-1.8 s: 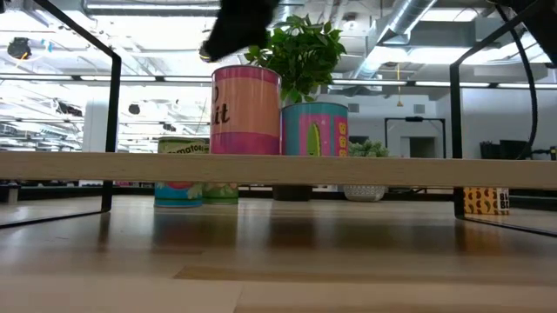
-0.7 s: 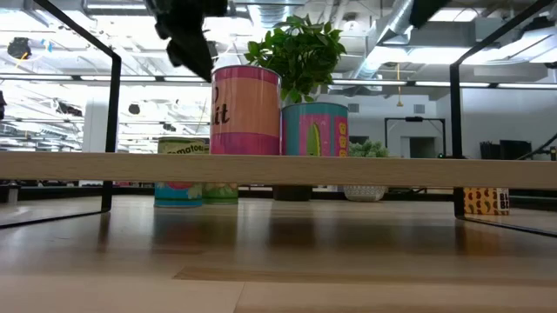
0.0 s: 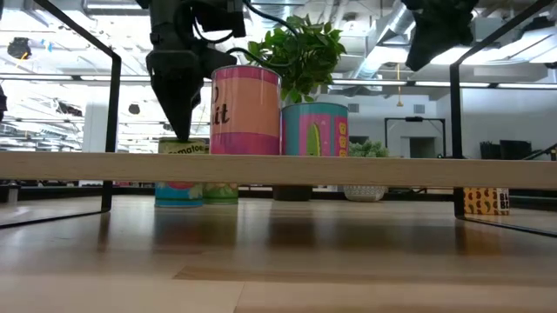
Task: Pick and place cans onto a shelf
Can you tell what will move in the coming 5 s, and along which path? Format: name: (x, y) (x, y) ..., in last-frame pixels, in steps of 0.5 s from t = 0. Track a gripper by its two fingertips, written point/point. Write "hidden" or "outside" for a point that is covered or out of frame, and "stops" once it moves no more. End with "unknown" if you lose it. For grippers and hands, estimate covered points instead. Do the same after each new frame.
blue tomatoes can: (180, 172) (183, 149) (188, 102) (158, 87) (142, 107) (136, 109) stops
robot's left gripper: (188, 144)/(186, 143) (186, 136)/(186, 136) (194, 53)/(194, 53) (162, 45)/(162, 45) (151, 60)/(151, 60) (141, 63)/(139, 58) (237, 36)/(239, 34) (235, 107)/(237, 106) (229, 143)/(231, 143) (232, 131)/(234, 131) (221, 146)/(222, 146)
robot's right gripper: (405, 65)/(411, 69) (406, 65)/(412, 69) (406, 65)/(412, 69) (405, 65)/(412, 69) (405, 64)/(411, 68) (406, 65)/(412, 69) (404, 70)/(410, 74) (415, 76)/(421, 78) (415, 76)/(421, 78) (416, 77)/(421, 79) (419, 78)/(425, 80)

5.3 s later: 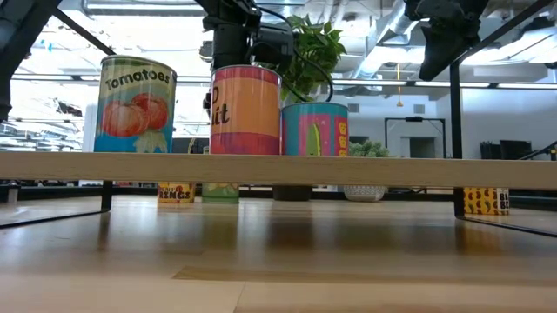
green pears can: (221, 174) (225, 104) (188, 67) (124, 52) (59, 37) (52, 53) (48, 67) (50, 73) stops
robot's left gripper: (226, 146)/(226, 146) (229, 83)/(229, 83) outside outside outside outside outside outside outside (202, 106)/(204, 105) (194, 158)/(196, 158)
robot's right gripper: (419, 78)/(425, 80) (419, 78)/(424, 80) (418, 78)/(424, 80) (417, 77)/(424, 80) (418, 77)/(424, 80) (418, 77)/(425, 80) (418, 77)/(425, 80) (418, 77)/(425, 80) (422, 79)/(429, 81) (440, 85)/(446, 86) (444, 86)/(448, 86)

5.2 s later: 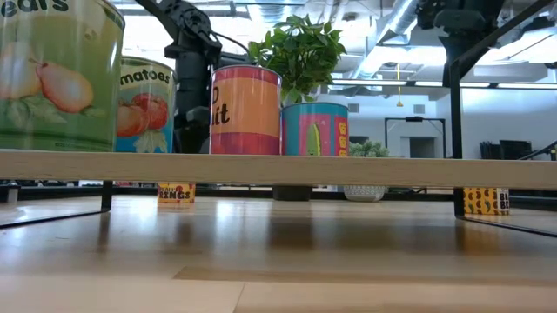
yellow pineapple rings can: (176, 190) hidden hidden hidden hidden hidden (310, 62) (338, 98) (352, 117) (377, 111) (377, 111)
robot's left gripper: (188, 168)/(191, 168) (181, 185)/(185, 185) (209, 167)/(209, 167) (262, 46)/(262, 46) outside outside (321, 37)/(321, 37) (340, 69)/(340, 69) (346, 82)/(357, 69) (286, 42)/(292, 24) (289, 55)/(289, 55)

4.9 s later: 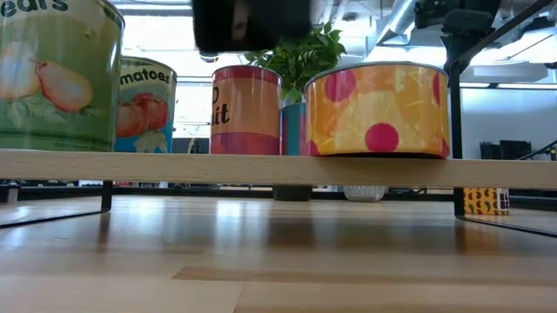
yellow pineapple rings can: (377, 111) (382, 122) (389, 139) stops
robot's left gripper: (282, 49)/(282, 49) (371, 111)/(371, 111) (338, 60)/(338, 60) (274, 47)/(274, 47) (269, 73)/(269, 73) (252, 84)/(252, 84) (233, 93)/(233, 93) (233, 86)/(233, 86) (254, 59)/(254, 59) outside (175, 21)/(175, 21)
robot's right gripper: (442, 87)/(444, 86) (444, 87)/(446, 87) (446, 88)/(448, 87) (446, 88)/(448, 87) (446, 88)/(448, 87) (446, 88)/(448, 87) (447, 88)/(448, 87) (446, 88)/(448, 87) (446, 88)/(448, 87) (465, 86)/(466, 86) (507, 140)/(498, 139)

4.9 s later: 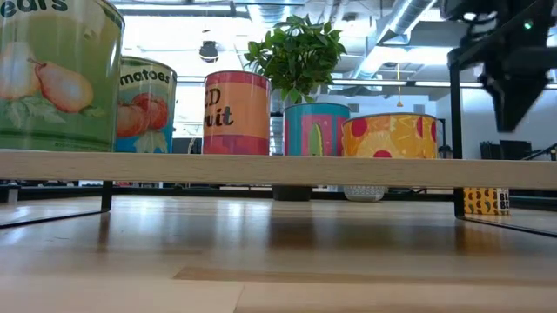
yellow pineapple rings can: (389, 139) (389, 139) (389, 139) (389, 139) (389, 139) (389, 139) (389, 139) (389, 139) (409, 141) (419, 142) (419, 142)
spicy black beans can: (485, 187) (485, 187) (485, 187) (476, 187) (451, 172) (395, 105) (344, 13) (308, 24) (320, 66) (341, 100) (348, 110)
robot's left gripper: (189, 8)/(189, 8) (146, 52)/(146, 52) (145, 52)/(145, 52) (144, 52)/(144, 52) (143, 52)/(143, 52) (144, 52)/(144, 52) (144, 52)/(144, 52) (144, 52)/(144, 52) (148, 52)/(148, 52) stops
robot's right gripper: (508, 134)/(502, 133) (485, 147)/(477, 146) (466, 157)/(478, 159) (465, 187)/(477, 183) (457, 178)/(458, 178) (399, 102)/(399, 103) (349, 16)/(349, 16) (305, 26)/(305, 27) (314, 83)/(314, 83) (330, 93)/(329, 95) (335, 93)/(332, 96)

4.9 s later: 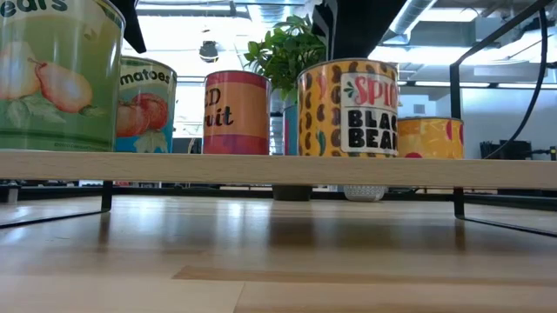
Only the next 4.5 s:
robot's left gripper: (149, 51)/(149, 51) (152, 51)/(152, 51) (154, 50)/(154, 50) (159, 48)/(159, 48) stops
robot's right gripper: (335, 94)/(332, 97) (355, 1)/(353, 6) outside outside outside outside outside outside outside outside

